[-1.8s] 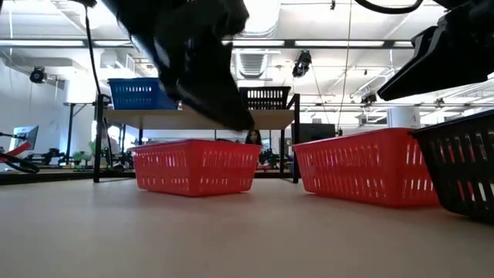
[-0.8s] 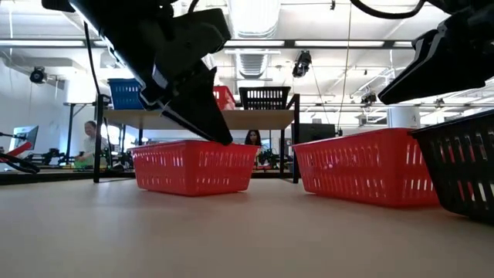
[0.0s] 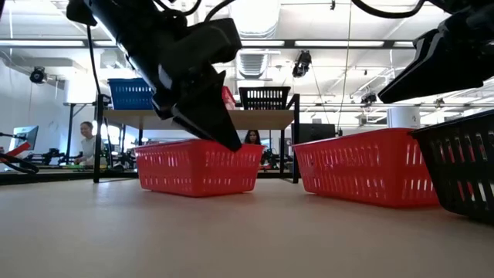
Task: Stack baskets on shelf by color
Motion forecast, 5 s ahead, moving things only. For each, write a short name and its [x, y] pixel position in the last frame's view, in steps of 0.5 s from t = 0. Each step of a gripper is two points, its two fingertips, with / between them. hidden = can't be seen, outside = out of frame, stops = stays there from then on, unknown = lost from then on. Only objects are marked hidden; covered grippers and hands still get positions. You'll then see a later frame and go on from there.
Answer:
red plastic basket: [198, 168] [193, 156] [201, 25] [208, 59] [204, 80] [200, 91] [200, 93] [200, 93] hidden hidden [200, 93]
black plastic basket: [465, 165] [465, 165] [465, 165] [465, 165] [465, 165] [465, 165] [465, 165] [465, 165] [465, 165] [463, 165] [451, 103]
robot's left gripper: [231, 149]/[236, 149] [194, 136]/[194, 136] outside [202, 34]/[202, 34] [197, 67]/[197, 67] [194, 67]/[193, 68] [202, 22]/[202, 18] [218, 14]/[215, 6] [233, 83]/[236, 77] [257, 107]/[264, 100] [257, 93]/[262, 83]
robot's right gripper: [387, 96]/[385, 95] [390, 95]/[387, 94] [399, 89]/[396, 88] [389, 78]/[388, 77] [389, 78]/[388, 77] [388, 77]/[387, 76] [391, 58]/[388, 59] outside/[473, 44] outside outside outside

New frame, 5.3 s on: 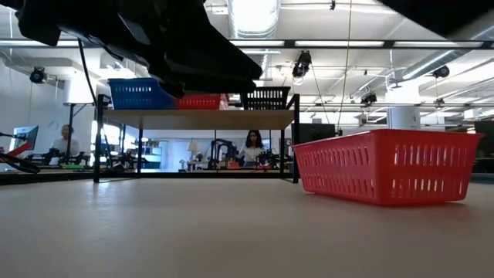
black plastic basket: [438, 9] [328, 37] [264, 64] [266, 85] [266, 93] [266, 93] [266, 93] stops
robot's left gripper: [254, 88]/[260, 77] [249, 101]/[256, 94] [251, 112]/[258, 107] [252, 109]/[260, 104] [254, 108]/[261, 102] [254, 108]/[262, 102] [255, 107]/[262, 100] [254, 107]/[262, 101] [255, 106]/[262, 100] [256, 106]/[264, 99] [259, 105]/[268, 98]
robot's right gripper: outside outside [268, 56]/[268, 56] [276, 69]/[276, 69] [271, 61]/[270, 61] [269, 80]/[269, 79] [267, 77]/[267, 76] [264, 74]/[264, 73] [268, 42]/[267, 43] [333, 43]/[328, 45] [463, 107]/[451, 110]

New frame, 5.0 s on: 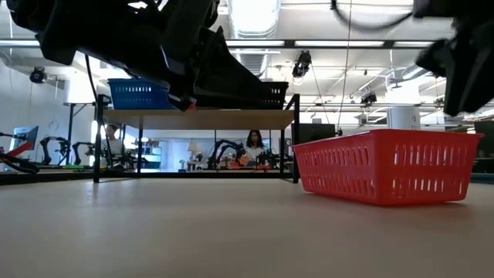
red plastic basket: [386, 167] [368, 167] [364, 167] [343, 167] [242, 167] [185, 168] [181, 164] [172, 157] [180, 130] [192, 100] [201, 76]
robot's left gripper: [259, 105]/[268, 98] [283, 54]/[295, 41] [274, 28]/[281, 10] [282, 65]/[293, 51] [252, 21]/[252, 4] [179, 94]/[164, 94] [157, 144]/[133, 150] [145, 150]/[144, 151] [200, 14]/[200, 14] [207, 44]/[207, 44] [202, 64]/[201, 64]
robot's right gripper: [463, 107]/[451, 110] [366, 119]/[362, 122] [319, 88]/[319, 89] [424, 136]/[423, 137] [274, 146]/[275, 146] [286, 117]/[285, 116] [348, 111]/[346, 111] [365, 112]/[362, 112] [397, 85]/[393, 85] [391, 91]/[388, 91] [390, 90]/[388, 90]

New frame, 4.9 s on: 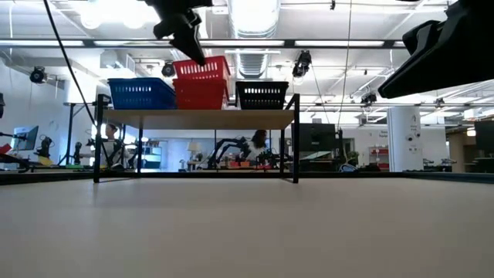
red plastic basket: [201, 75] [201, 82] [201, 90] [201, 90] [201, 90] [201, 90] [201, 90] [201, 90] hidden hidden hidden
blue plastic basket: hidden hidden hidden hidden hidden hidden hidden [472, 163] [356, 165] [240, 167] [171, 168]
robot's left gripper: [202, 63]/[202, 63] [201, 63]/[201, 64] [198, 45]/[199, 47] [192, 21]/[190, 16] [211, 49]/[208, 42] [218, 68]/[216, 63] [218, 68]/[215, 63] [222, 32]/[220, 25] outside [159, 6]/outside [157, 10]/outside
robot's right gripper: [390, 90]/[388, 90] [390, 89]/[387, 88] [391, 92]/[388, 92] [406, 102]/[402, 102] outside outside outside outside [273, 75]/[273, 75] [205, 109]/[205, 109] [172, 63]/[178, 71]

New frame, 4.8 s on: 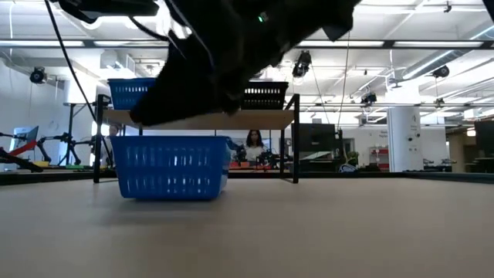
blue plastic basket: [171, 168] [171, 168] [171, 168] [171, 168] [181, 127] [177, 40] [149, 26] [140, 52] [144, 72] [144, 76] [143, 79]
robot's left gripper: [158, 9]/outside [156, 18]/[151, 6] [191, 73]/[181, 64] [176, 149]/[168, 152] [181, 140]/[181, 140] outside [141, 13]/[141, 13] [129, 42]/[129, 42] [135, 62]/[135, 62] [138, 62]/[137, 62] [146, 48]/[143, 50]
robot's right gripper: [157, 104]/[162, 107] [281, 36]/[278, 45] [375, 109]/[372, 112] [371, 104]/[369, 107] [371, 104]/[368, 106] [371, 104]/[368, 106] [370, 103]/[368, 105] [368, 99]/[366, 102] stops

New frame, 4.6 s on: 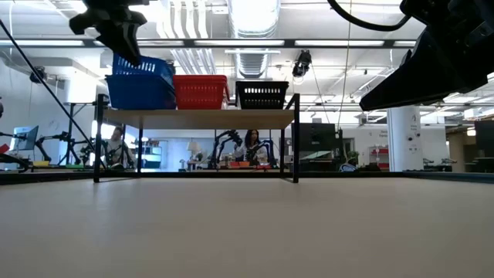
blue plastic basket: [144, 76] [142, 80] [141, 85] [140, 86] stops
robot's left gripper: [139, 62]/[137, 63] [145, 46]/[144, 47] [133, 67]/[132, 67] [145, 47]/[144, 46] [138, 78]/[138, 78] [143, 93]/[143, 93] [153, 88]/[153, 88] [157, 79]/[157, 79] [81, 48]/[81, 48] outside outside
robot's right gripper: [368, 100]/[366, 102] [367, 100]/[366, 102] [353, 102]/[353, 103] [344, 104]/[345, 106] [344, 105]/[345, 106] [344, 105]/[345, 105] [344, 105]/[345, 106] [344, 105]/[345, 106] [345, 106]/[346, 107] [346, 108]/[347, 109] [348, 121]/[348, 121]

